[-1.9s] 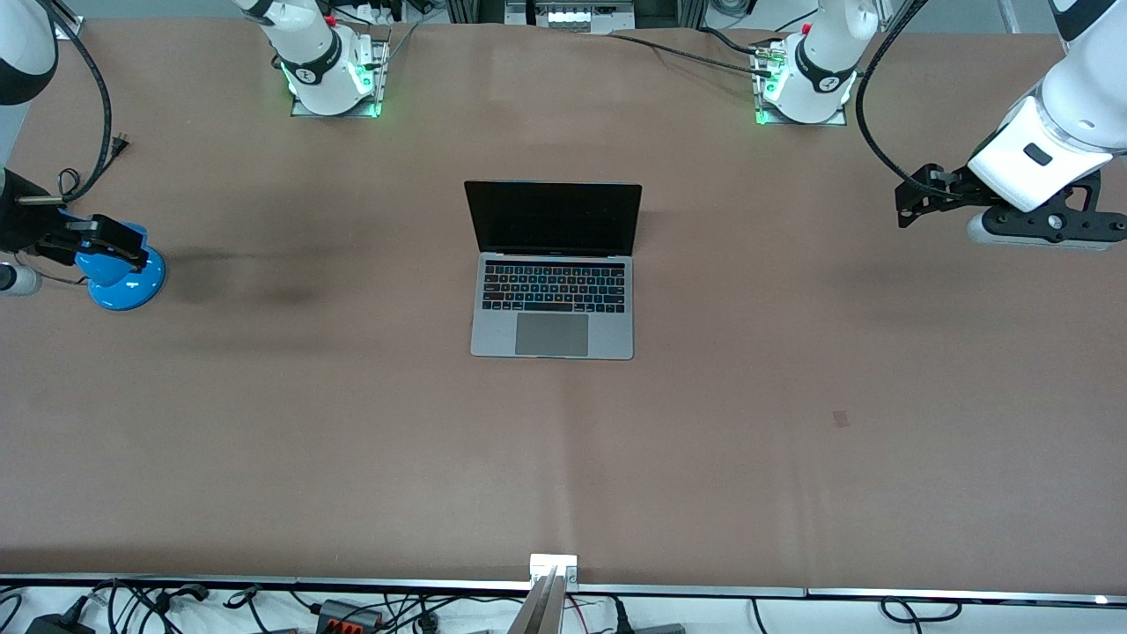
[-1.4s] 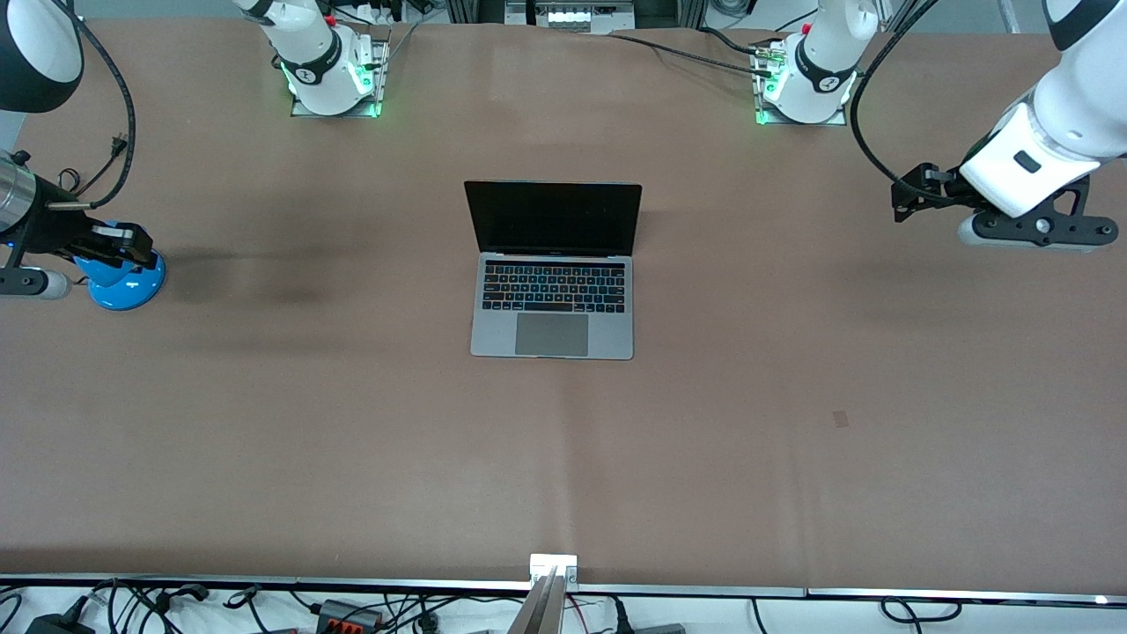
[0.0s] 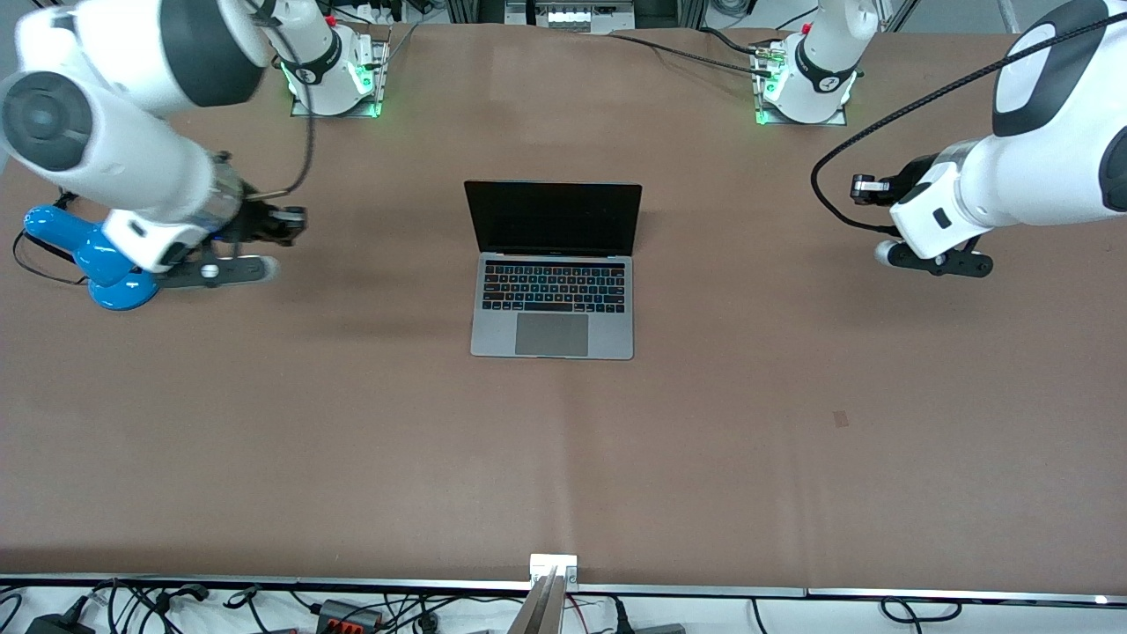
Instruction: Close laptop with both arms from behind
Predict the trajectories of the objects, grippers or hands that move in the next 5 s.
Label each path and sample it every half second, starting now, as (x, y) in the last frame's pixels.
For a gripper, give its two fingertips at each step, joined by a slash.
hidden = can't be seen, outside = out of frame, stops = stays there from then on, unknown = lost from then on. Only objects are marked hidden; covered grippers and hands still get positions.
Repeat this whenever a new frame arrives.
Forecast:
silver laptop: (553, 269) (553, 269) (553, 269) (553, 269) (553, 269) (553, 270) (553, 275) (553, 286) (553, 304) stops
robot's left gripper: (857, 196)/(858, 196) (827, 167)/(827, 167) (773, 152)/(774, 152) (739, 130)/(740, 130) (687, 137)/(688, 137) (635, 138)/(636, 139) (620, 166)/(621, 166) (618, 213)/(618, 214) (611, 246)/(612, 247) (608, 278)/(609, 278) (609, 310)/(609, 310)
robot's right gripper: (289, 240)/(289, 240) (353, 227)/(354, 227) (403, 182)/(404, 182) (482, 153)/(483, 153) (502, 163)/(502, 163) (499, 174)/(499, 174) (492, 189)/(492, 189) (493, 210)/(493, 210) (486, 240)/(486, 240) (480, 273)/(481, 273) (486, 304)/(487, 304)

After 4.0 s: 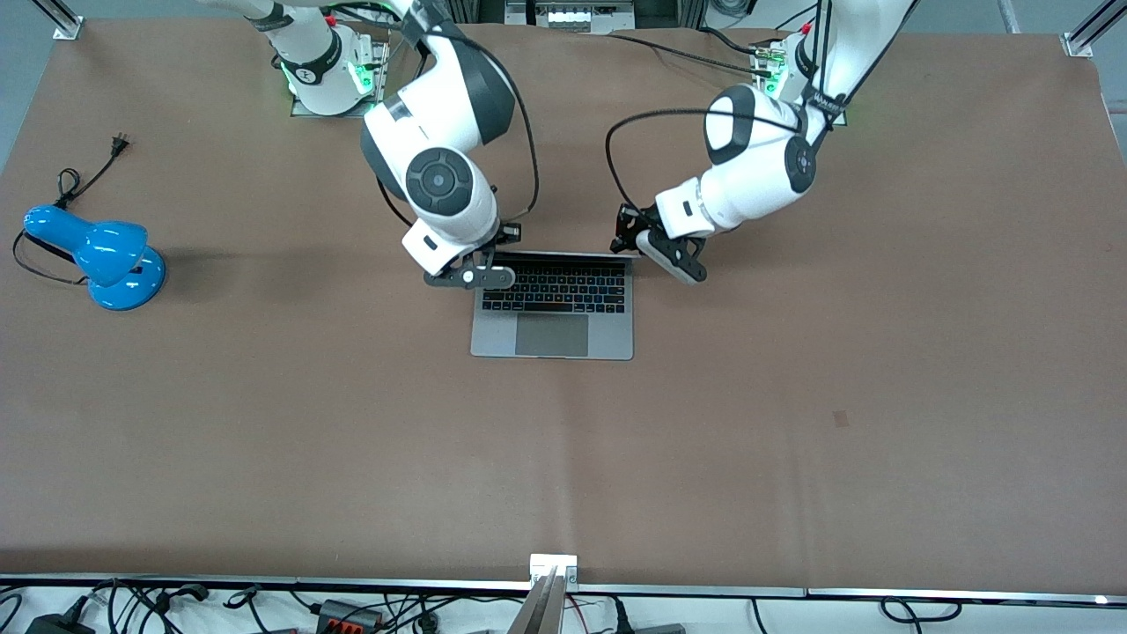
robot's left gripper: (611, 248)/(611, 248) (609, 280)/(609, 280) (608, 311)/(609, 312) (604, 322)/(604, 322) (607, 325)/(607, 325) (631, 331)/(631, 331) (694, 327)/(694, 327) (760, 315)/(761, 315) (816, 293)/(823, 298) (840, 279)/(881, 301) (832, 266)/(898, 284)
robot's right gripper: (485, 242)/(486, 242) (480, 276)/(481, 276) (487, 305)/(487, 305) (492, 318)/(492, 318) (493, 318)/(493, 318) (494, 324)/(494, 324) (473, 325)/(473, 325) (401, 323)/(404, 323) (306, 316)/(356, 321) (205, 301)/(269, 312) (75, 299)/(143, 309)

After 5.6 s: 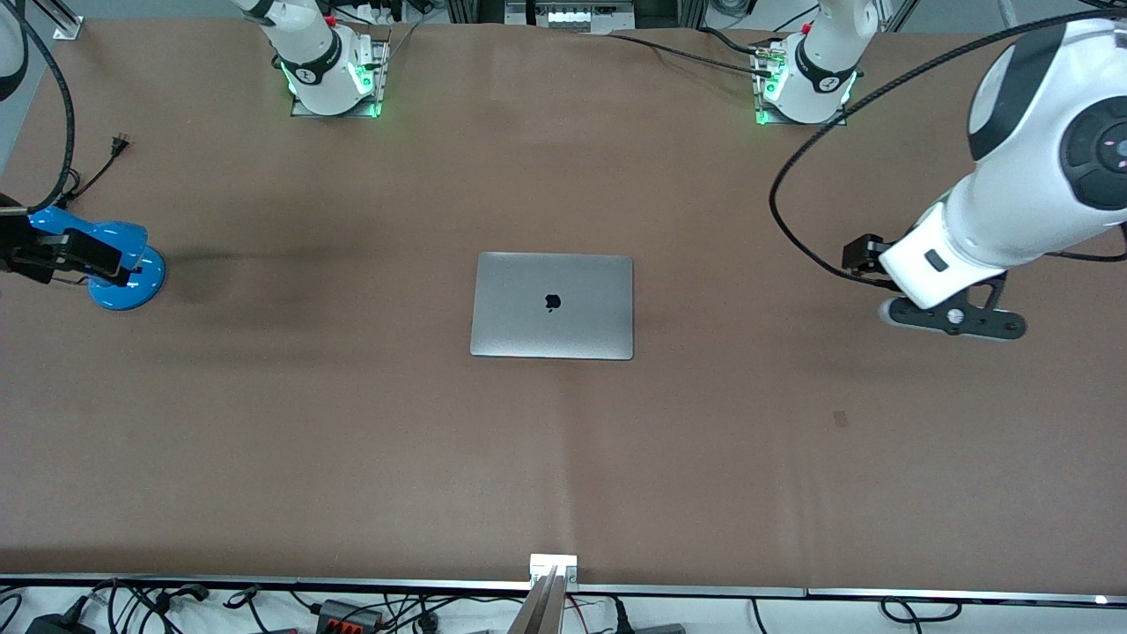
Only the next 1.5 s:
robot's left gripper: (855, 271)/(927, 281) (891, 266)/(966, 265) (916, 235)/(991, 229) (924, 215)/(998, 214)
robot's right gripper: (53, 277)/(124, 280) (71, 237)/(139, 239) (70, 206)/(139, 209) (71, 212)/(140, 214)

